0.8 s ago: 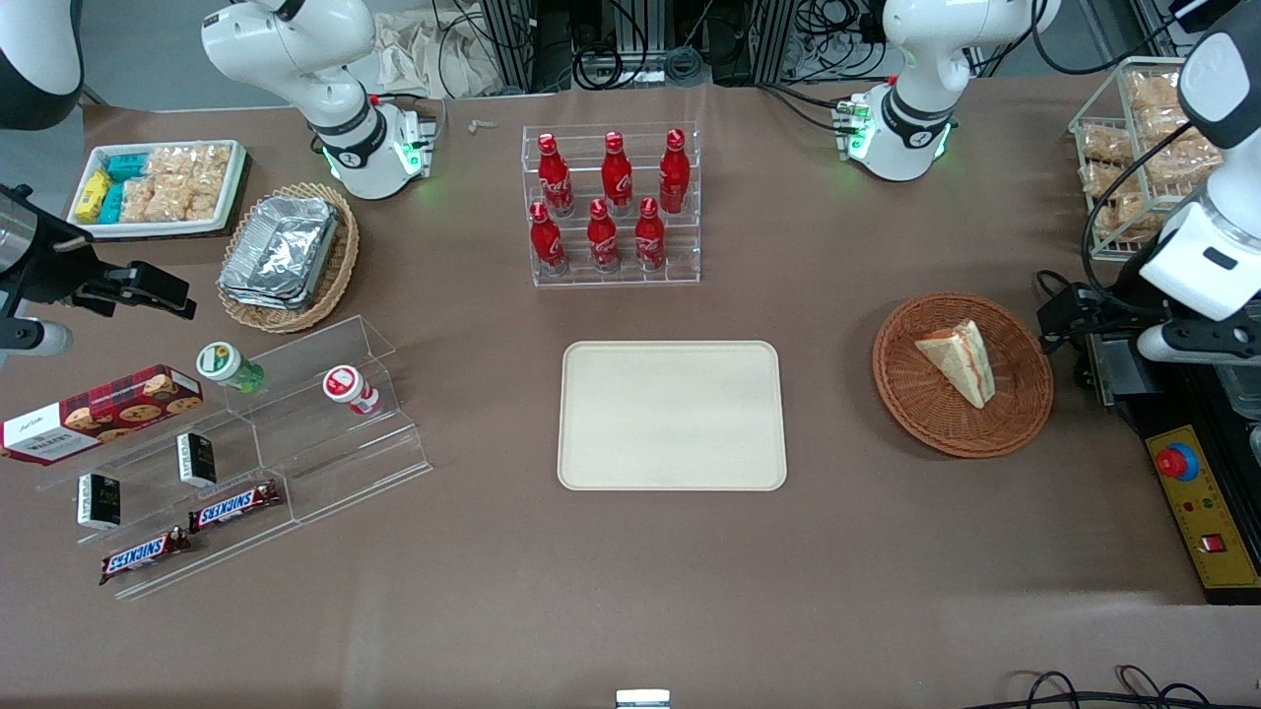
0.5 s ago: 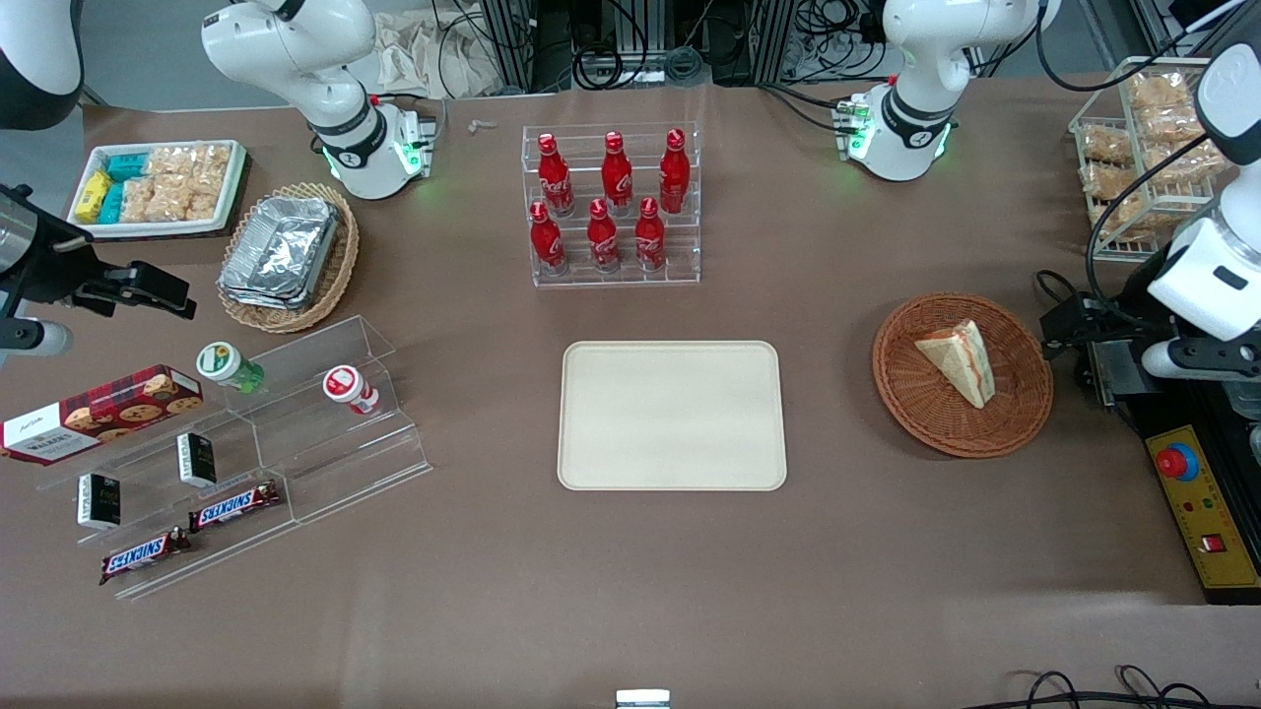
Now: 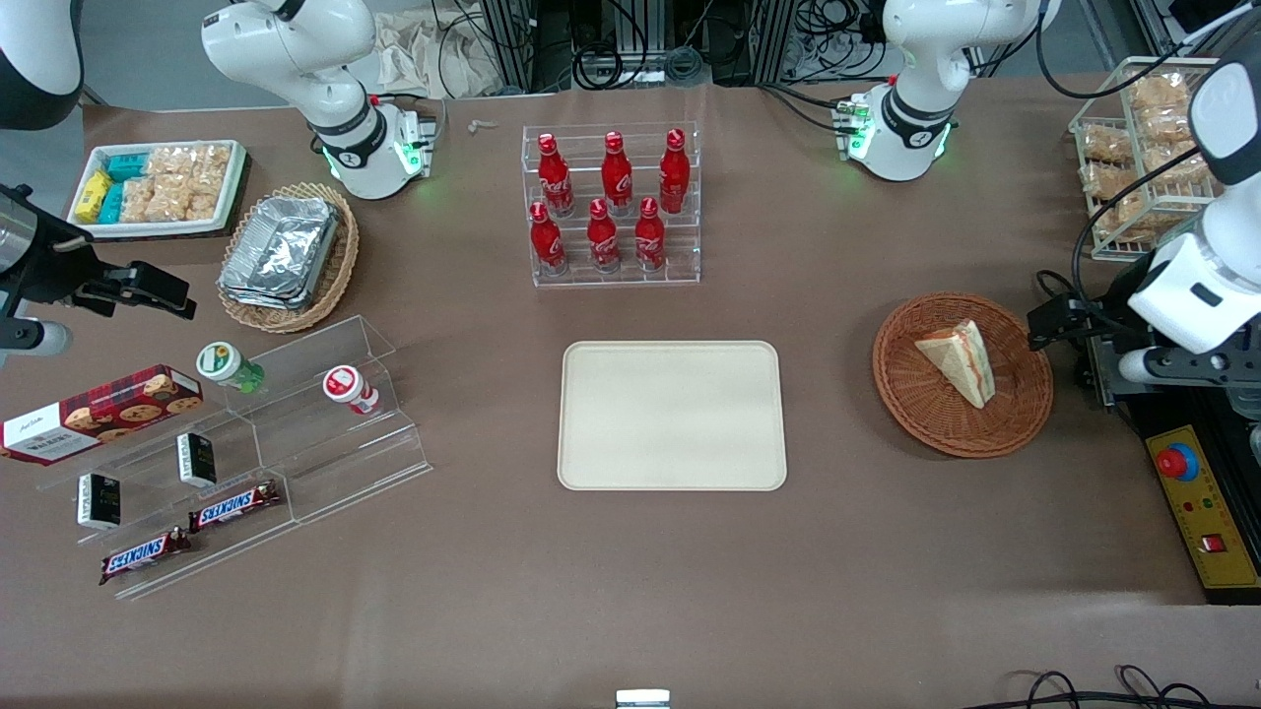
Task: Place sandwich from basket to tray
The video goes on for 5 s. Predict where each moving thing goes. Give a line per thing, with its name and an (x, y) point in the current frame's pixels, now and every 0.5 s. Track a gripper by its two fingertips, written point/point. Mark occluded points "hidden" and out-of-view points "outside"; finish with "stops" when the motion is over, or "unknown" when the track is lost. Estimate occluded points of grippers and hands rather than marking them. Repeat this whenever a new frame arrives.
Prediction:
wrapped triangular sandwich: (959, 360) (959, 360) (959, 360) (959, 360) (959, 360) (959, 360) (959, 360) (961, 362) (990, 359) (1010, 355) (962, 356)
gripper: (1032, 344)/(1108, 347) (1002, 340)/(1069, 330) (983, 340)/(1035, 315) (957, 355)/(1003, 330) (951, 365)/(994, 337) (949, 367)/(989, 339) (950, 368)/(982, 344) (959, 366)/(971, 355) (984, 373)/(991, 366) (1024, 354)/(1033, 348) (959, 346)/(971, 342)

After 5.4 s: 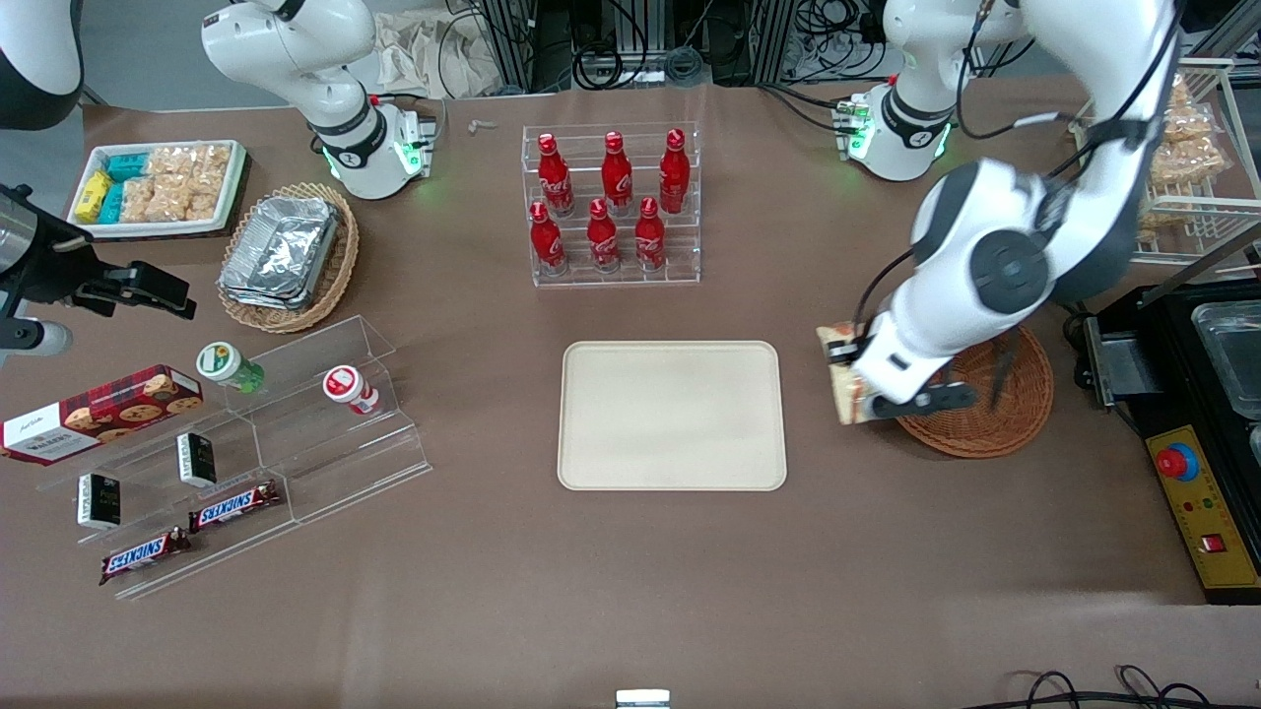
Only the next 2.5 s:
wrapped triangular sandwich: (853, 372) hidden hidden hidden (759, 410) (759, 410)
gripper: (849, 364)/(859, 362) (770, 386)/(779, 385) (761, 401)/(771, 401) (738, 402)/(784, 401) (760, 408)/(816, 404) (842, 389)/(908, 388)

